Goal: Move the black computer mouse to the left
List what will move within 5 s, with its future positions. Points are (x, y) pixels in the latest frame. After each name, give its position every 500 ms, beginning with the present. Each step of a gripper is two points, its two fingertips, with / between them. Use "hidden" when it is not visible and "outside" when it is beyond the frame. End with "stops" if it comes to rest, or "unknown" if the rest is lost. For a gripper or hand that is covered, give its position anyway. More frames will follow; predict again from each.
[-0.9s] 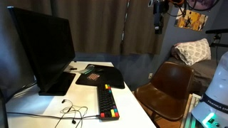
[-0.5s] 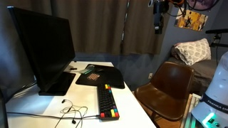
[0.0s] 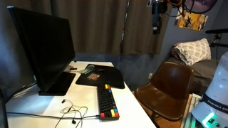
gripper: (158, 34)/(155, 34) (139, 39)/(137, 41) (126, 47)/(125, 49) (122, 51)/(121, 53) (122, 51)/(121, 52) (118, 57)/(118, 59) (111, 62)/(112, 65) (107, 64)/(108, 66) (107, 64)/(108, 66) (104, 65)/(106, 68) (100, 66)/(102, 70)

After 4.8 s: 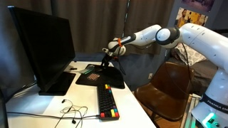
black computer mouse: (99, 70) (99, 70) (98, 70) (98, 70) (97, 70) (96, 70) (95, 73) (95, 75) stops
red patterned card: (93, 77) (93, 77) (93, 77) (93, 77) (93, 77) (93, 77) (93, 78) (93, 81) (92, 83) stops
green and clear plastic packet: (87, 70) (86, 70) (86, 70) (86, 70) (86, 70) (85, 70) (83, 71) (82, 74) stops
gripper: (102, 66)/(103, 70) (100, 67)/(102, 71) (100, 69)/(101, 72) (99, 69)/(101, 72) (100, 69)/(101, 72) (99, 69)/(100, 72) (97, 71)/(98, 75) (96, 73)/(97, 77) (96, 76)/(97, 81) (96, 74)/(97, 79) (99, 67)/(99, 72)

